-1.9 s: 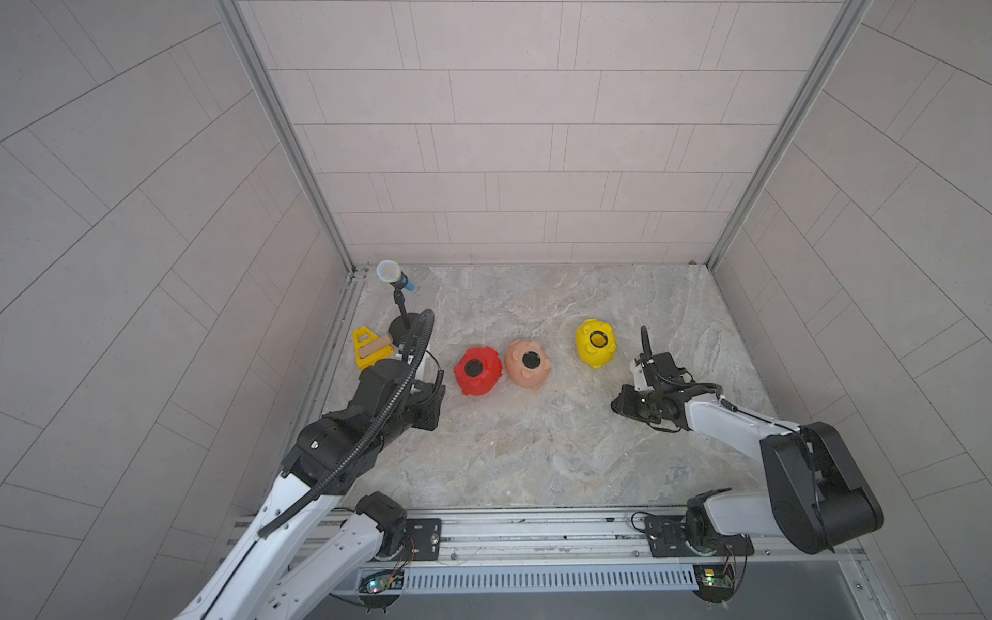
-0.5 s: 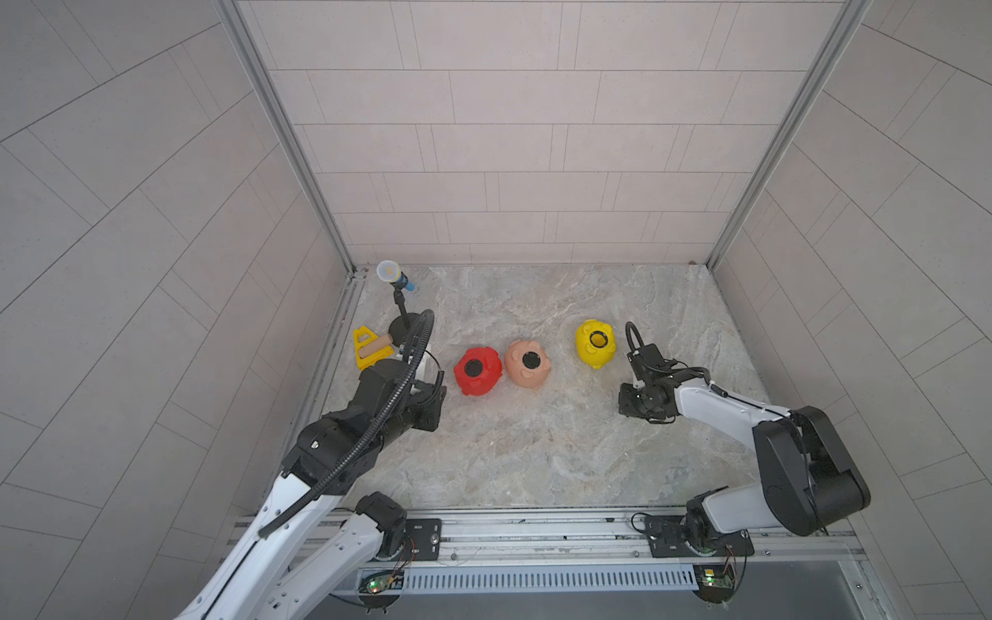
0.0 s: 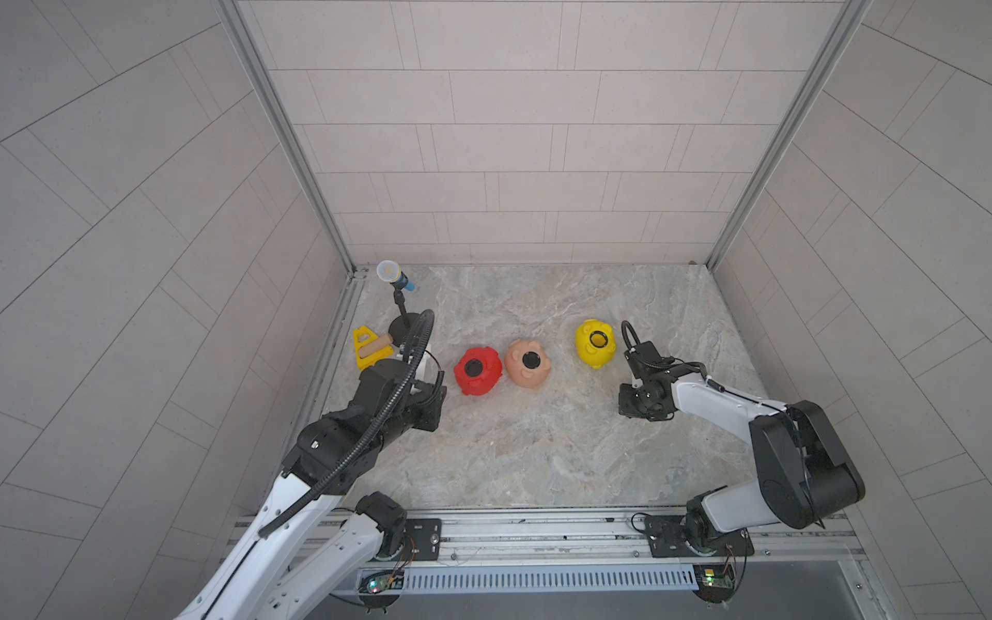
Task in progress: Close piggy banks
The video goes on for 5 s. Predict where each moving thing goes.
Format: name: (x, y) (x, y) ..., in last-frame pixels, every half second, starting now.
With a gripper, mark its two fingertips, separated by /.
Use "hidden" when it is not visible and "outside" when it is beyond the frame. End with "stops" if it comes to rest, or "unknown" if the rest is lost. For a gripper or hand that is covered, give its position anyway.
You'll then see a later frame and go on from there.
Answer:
right gripper: (622, 412)/(625, 403) (624, 394)/(627, 385) (621, 376)/(624, 369) (610, 360)/(615, 359) (598, 344)/(606, 348) stops

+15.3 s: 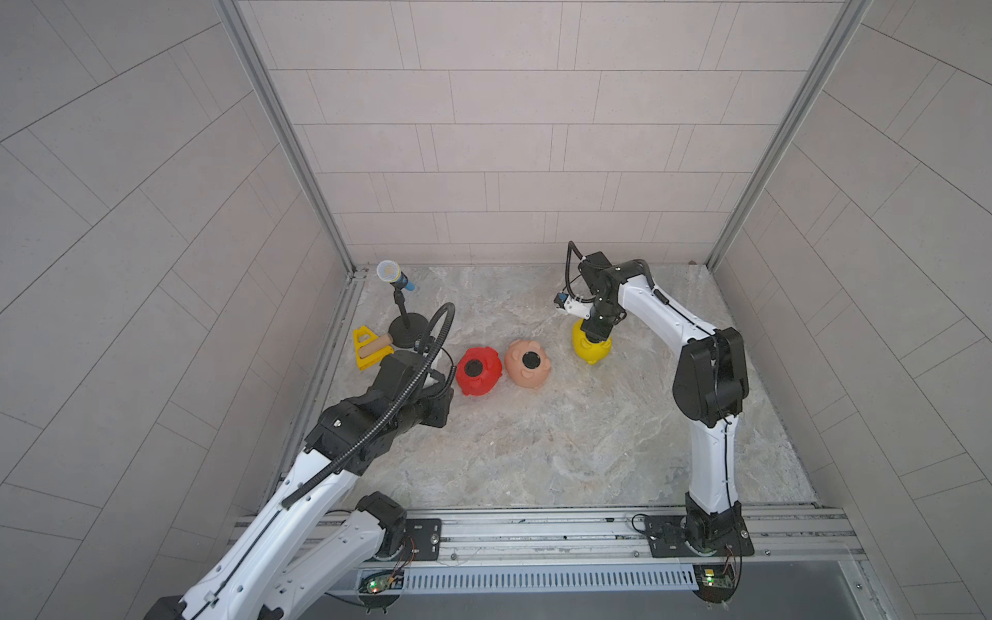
left gripper: (436, 409)/(445, 414) (436, 409)/(445, 414) (436, 409)/(445, 414) (435, 410)/(444, 415) (434, 411)/(443, 415) (434, 411)/(443, 415) (442, 403)/(450, 409) (483, 363)/(483, 375) (526, 319)/(520, 332) (550, 305)/(537, 319) (567, 305)/(551, 320)

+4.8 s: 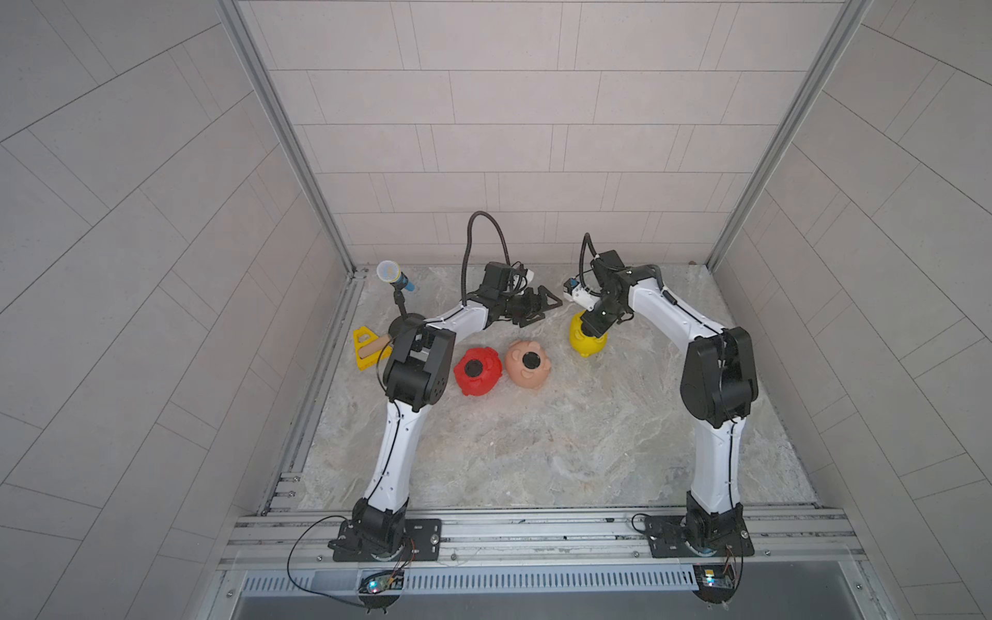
left gripper: (561, 302)/(544, 318) (575, 310)/(562, 324) (579, 312)/(567, 326) stops
right gripper: (584, 324)/(594, 333) (584, 324)/(594, 333) (584, 324)/(594, 333) (585, 326)/(593, 330) (586, 328)/(592, 327) (587, 330)/(591, 323) (587, 330)/(590, 322) (587, 330)/(590, 321) (587, 330)/(589, 321) (630, 359)/(643, 353) (655, 378)/(676, 373)

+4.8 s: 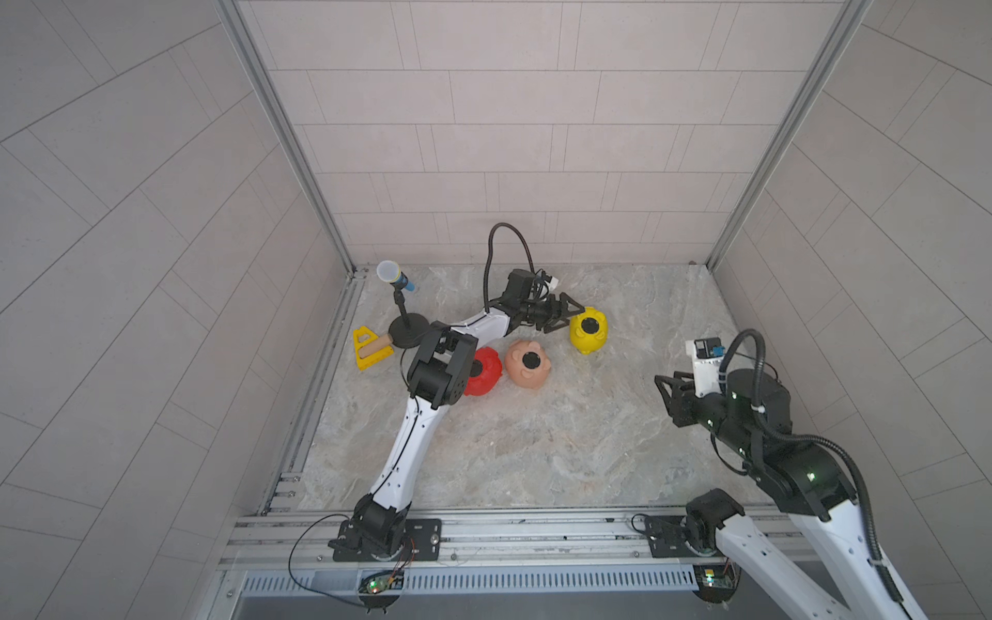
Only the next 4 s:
left gripper: (584, 308)/(569, 324) (584, 307)/(568, 322) (569, 310)/(556, 324) (493, 334)/(501, 341) (418, 358)/(445, 359) (376, 368)/(414, 366) (386, 359)/(420, 357) (396, 350)/(425, 349) (401, 344)/(428, 344)
right gripper: (656, 377)/(676, 372) (655, 379)/(676, 375) (654, 382)/(675, 377) (651, 384)/(673, 381) (649, 386)/(671, 385) (647, 382)/(669, 382) (645, 368)/(666, 368) (643, 354)/(663, 354) (642, 346)/(662, 346)

